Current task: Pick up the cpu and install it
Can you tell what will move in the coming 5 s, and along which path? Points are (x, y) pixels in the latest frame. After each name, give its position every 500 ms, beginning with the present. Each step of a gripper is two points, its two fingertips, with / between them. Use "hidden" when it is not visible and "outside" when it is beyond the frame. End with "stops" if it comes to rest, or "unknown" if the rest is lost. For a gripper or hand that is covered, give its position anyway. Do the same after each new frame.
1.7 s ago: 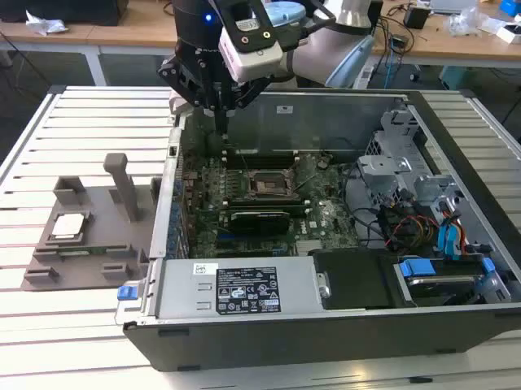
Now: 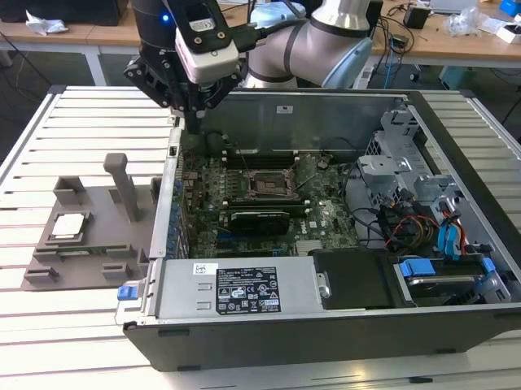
gripper: (195, 132)/(194, 132) (189, 132)/(189, 132) (184, 133)/(184, 133) (181, 133)/(180, 133) (177, 133)/(176, 133) (174, 133)/(173, 133) (170, 133)/(169, 133) (167, 133)/(166, 133) (164, 134)/(163, 133) (161, 134)/(160, 134) (156, 134)/(156, 134)

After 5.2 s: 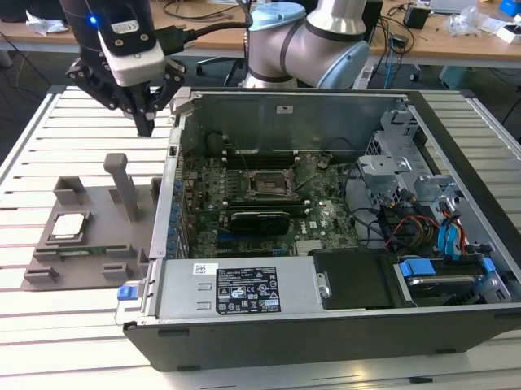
gripper: (150, 134)/(150, 134) (139, 134)/(138, 134) (133, 134)/(133, 134) (126, 135)/(126, 135) (122, 135)/(121, 135) (116, 135)/(116, 135) (111, 136)/(110, 135) (103, 136)/(103, 136) (92, 136)/(92, 136) (80, 137)/(79, 137) (68, 137)/(67, 137)

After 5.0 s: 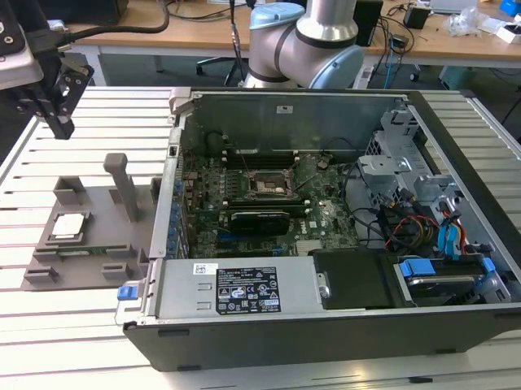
gripper: (68, 137)/(67, 137) (61, 137)/(61, 137) (55, 137)/(55, 137) (48, 137)/(47, 137) (41, 138)/(40, 138) (35, 138)/(35, 138) (29, 138)/(29, 138) (24, 138)/(24, 138) (18, 139)/(18, 139) (13, 139)/(13, 139) (9, 139)/(8, 139)

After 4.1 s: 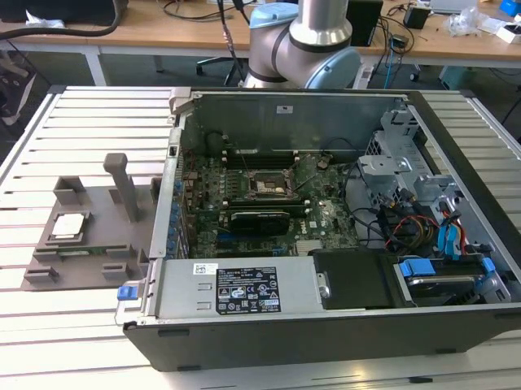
gripper: (17, 139)/(17, 139) (12, 139)/(12, 139) (7, 139)/(7, 139) (3, 139)/(2, 139) (2, 139)/(2, 139) (2, 139)/(1, 139) (2, 139)/(1, 139) (10, 140)/outside (20, 138)/outside (18, 142)/outside (20, 141)/outside

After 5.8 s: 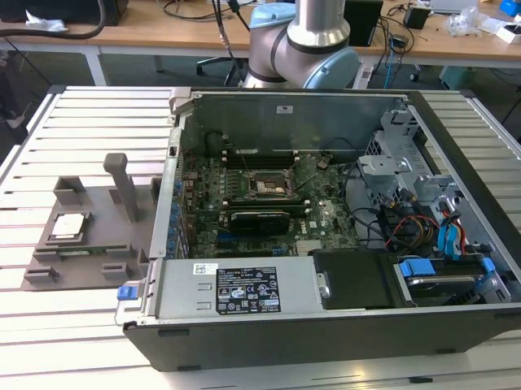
gripper: (21, 142)/outside (22, 143)/outside (23, 145)/outside (23, 146)/outside (24, 147)/outside (25, 149)/outside (27, 150)/outside (28, 153)/outside (30, 155)/outside (31, 157)/outside (35, 164)/outside

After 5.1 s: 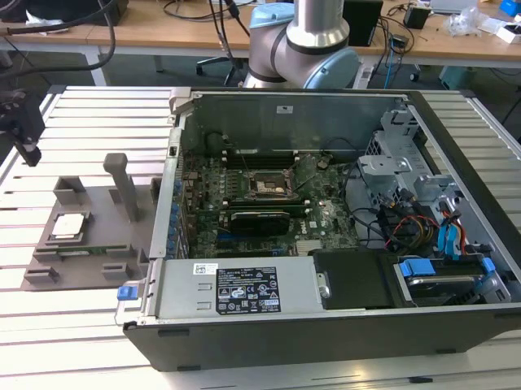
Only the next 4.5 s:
gripper: (36, 165)/outside (42, 169)/outside (44, 171)/outside (45, 173)/(2, 174) (46, 174)/(3, 175) (48, 176)/(4, 177) (49, 178)/(6, 179) (50, 179)/(7, 180) (51, 181)/(9, 182) (53, 183)/(11, 184)

